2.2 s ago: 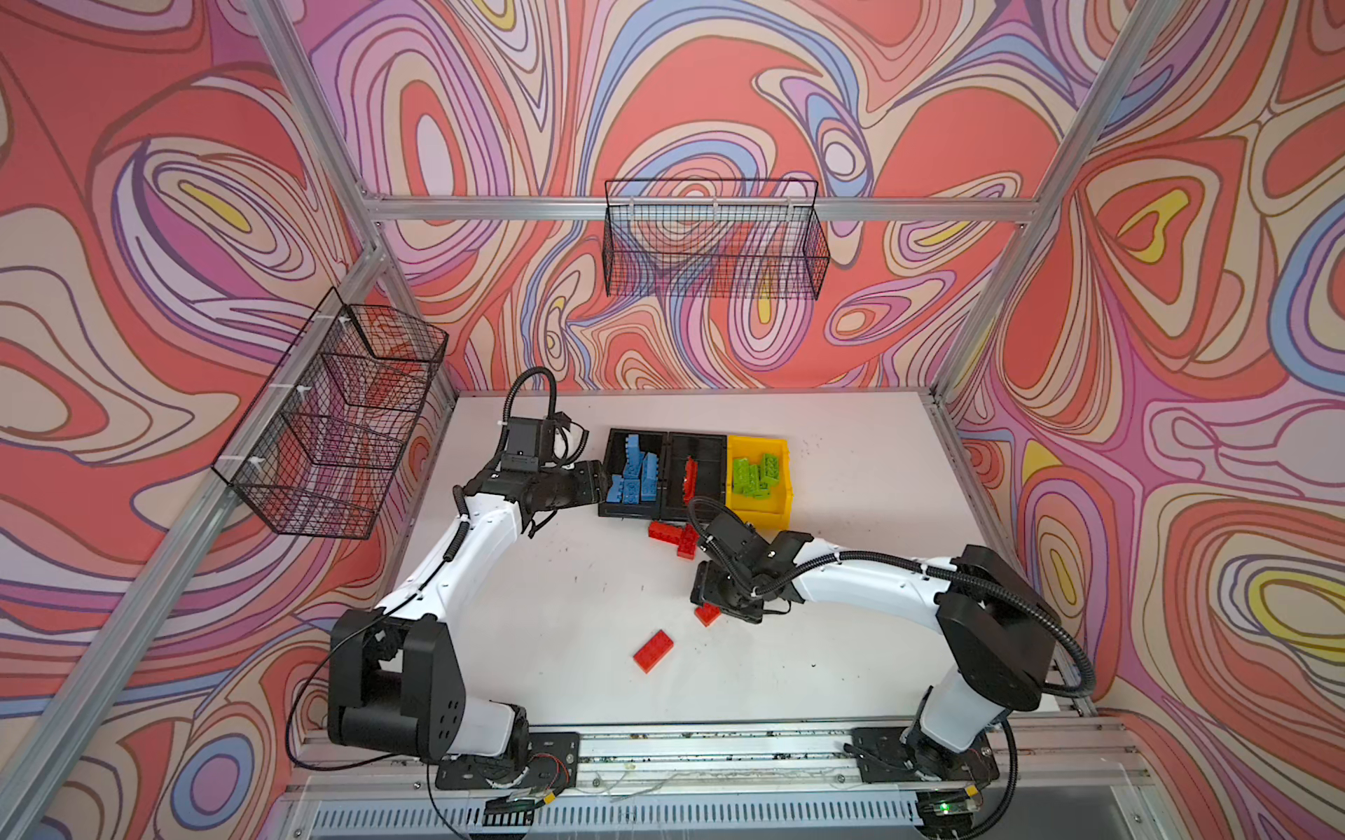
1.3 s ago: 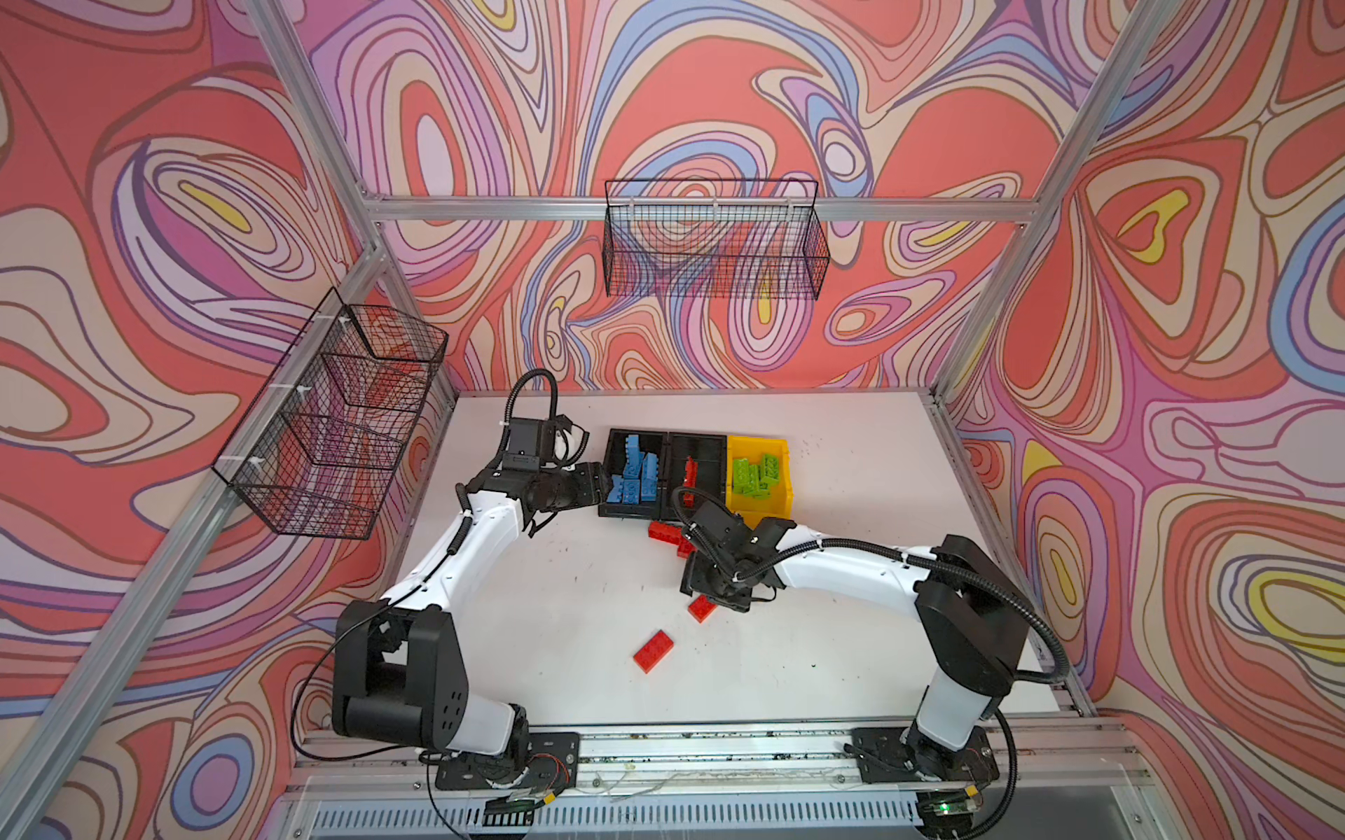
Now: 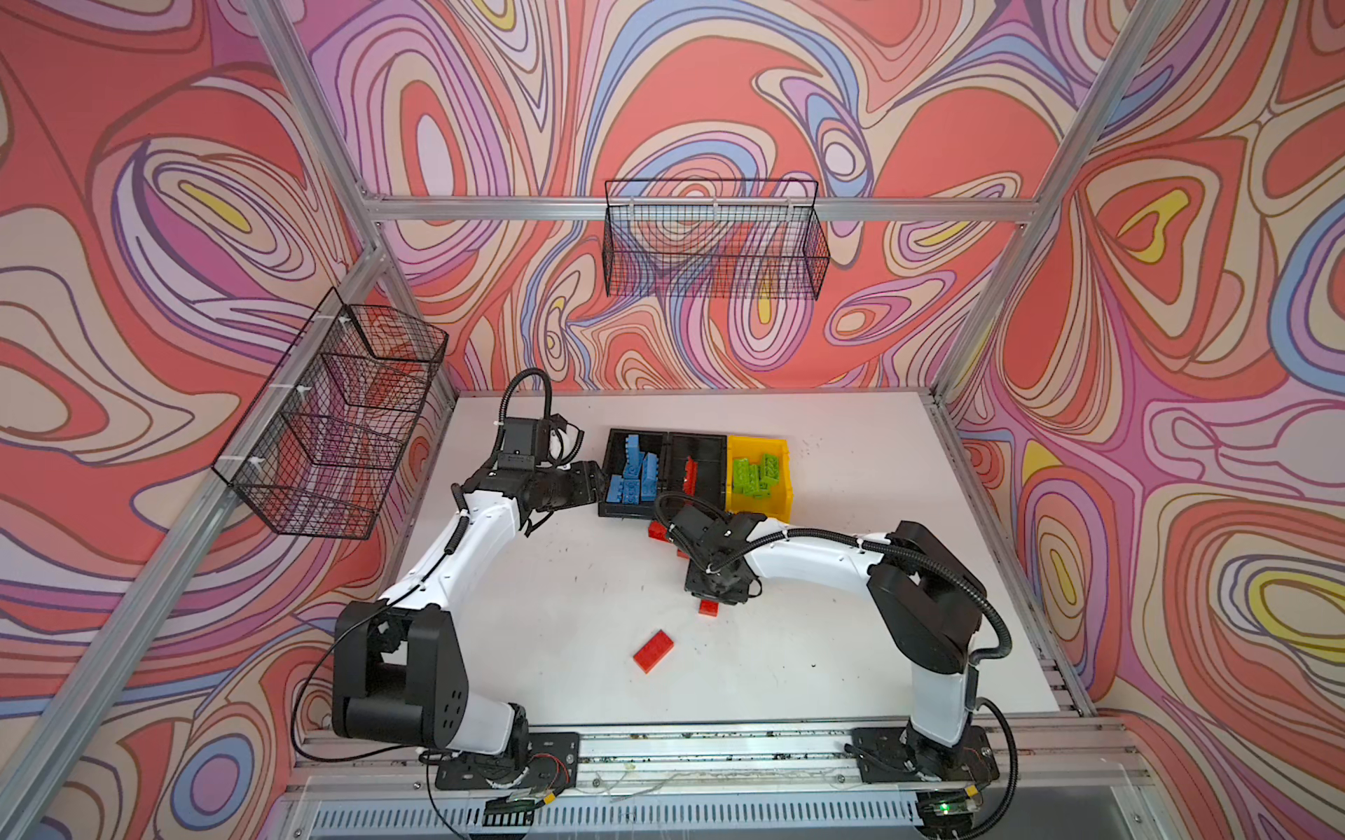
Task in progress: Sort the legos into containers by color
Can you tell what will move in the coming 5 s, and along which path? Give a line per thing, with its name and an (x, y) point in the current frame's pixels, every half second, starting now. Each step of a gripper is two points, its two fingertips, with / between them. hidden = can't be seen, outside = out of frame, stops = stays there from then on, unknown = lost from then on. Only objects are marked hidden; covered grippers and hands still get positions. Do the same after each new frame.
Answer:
red lego brick: (708, 603) (704, 580) hidden (705, 482) stops
red lego brick: hidden hidden (740, 559) (740, 559) (740, 559) (738, 561) hidden hidden hidden (702, 428) (704, 491)
right gripper: (698, 596)/(719, 601) (693, 528)/(714, 531) (694, 462)/(716, 465) (708, 472)/(732, 476) (731, 499)/(754, 508) (725, 562)/(750, 570) (723, 567)/(746, 575) (716, 541)/(736, 546) (705, 494)/(723, 497) (693, 447)/(710, 447) (693, 481)/(714, 481)

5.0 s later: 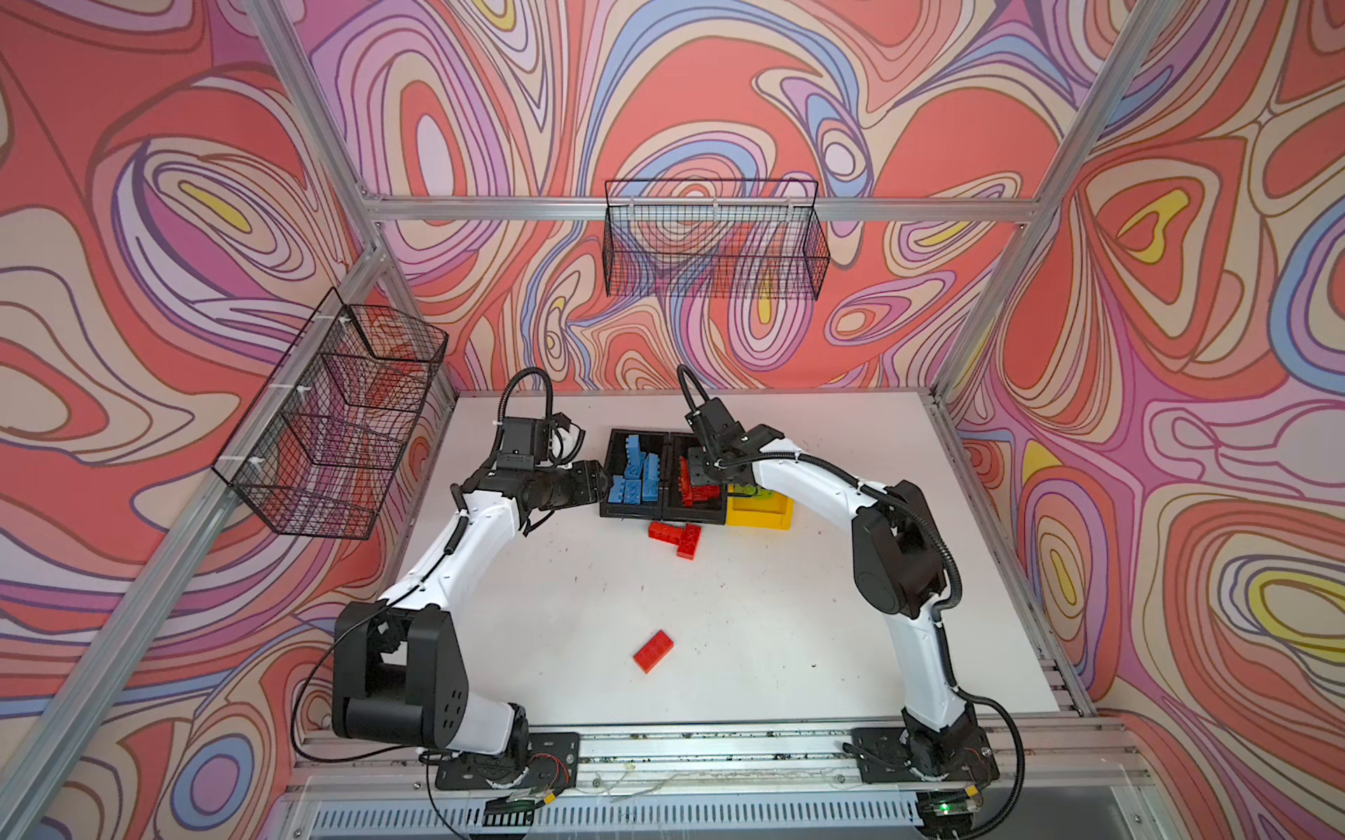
red lego brick: (687, 542) (687, 542) hidden hidden hidden hidden hidden hidden (706, 464) stops
right gripper: (693, 481)/(714, 481) (698, 487)/(719, 493) (684, 527)/(705, 532) (674, 551)/(695, 555) (684, 513)/(704, 517) (694, 476)/(713, 478) (695, 468)/(717, 471) (675, 495)/(696, 503) (657, 535)/(676, 529) (655, 546)/(672, 535) (663, 533)/(680, 525)

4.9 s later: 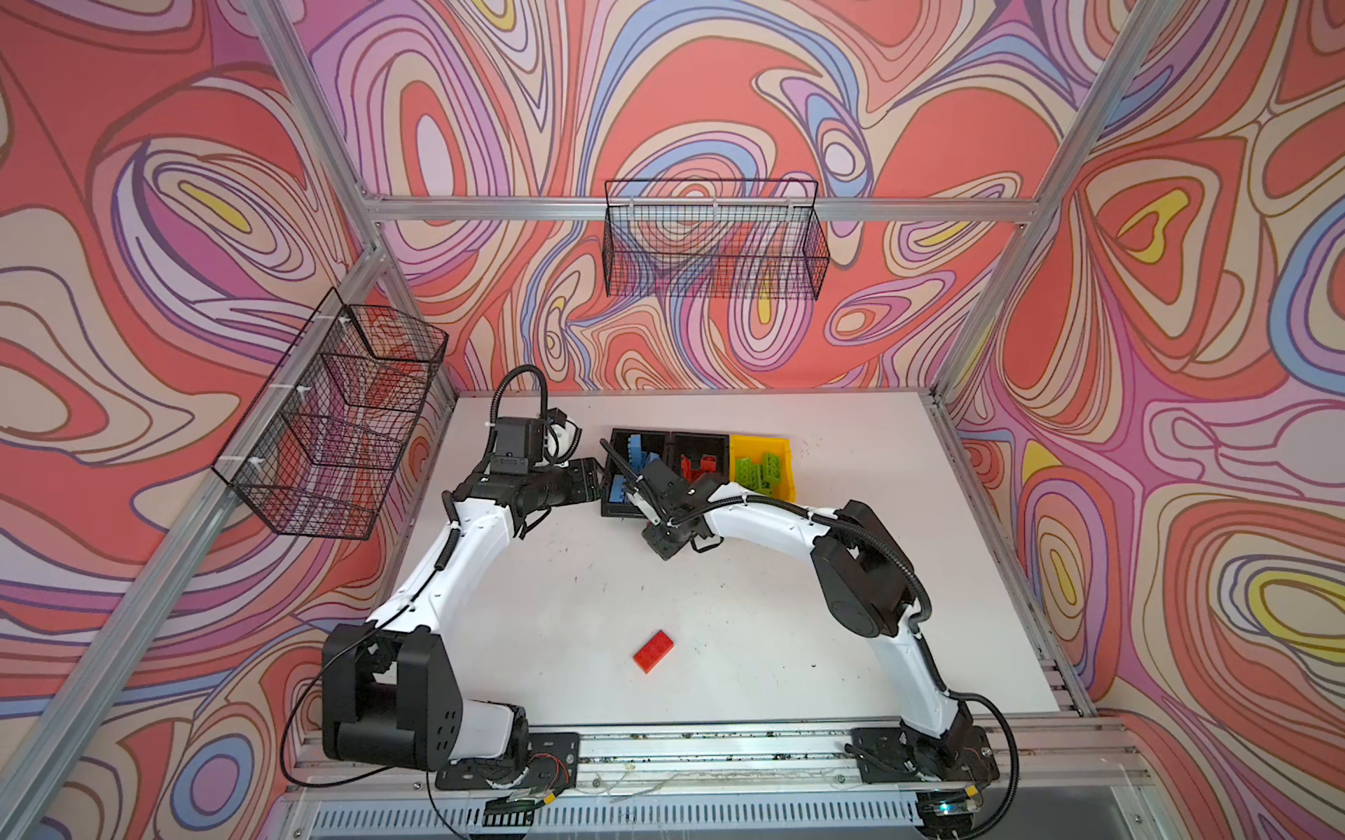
red lego brick: (654, 649) (654, 649) (654, 649) (654, 649) hidden hidden hidden hidden hidden (696, 483) (696, 481)
left gripper: (601, 468)/(601, 487) (601, 468)/(601, 487) (601, 468)/(601, 487) (599, 467)/(597, 485) (598, 465)/(596, 484) (597, 464)/(595, 483) (597, 464)/(595, 483) (596, 464)/(594, 483) (595, 464)/(593, 483) (595, 464)/(593, 483) (568, 486)/(573, 510)
right gripper: (656, 548)/(672, 538) (691, 477)/(708, 477) (687, 479)/(710, 481) (654, 593)/(677, 589) (643, 637)/(666, 632) (638, 664)/(661, 658) (639, 671)/(658, 663) (658, 594)/(677, 589) (689, 466)/(708, 468) (683, 466)/(708, 468) (758, 478)/(780, 480)

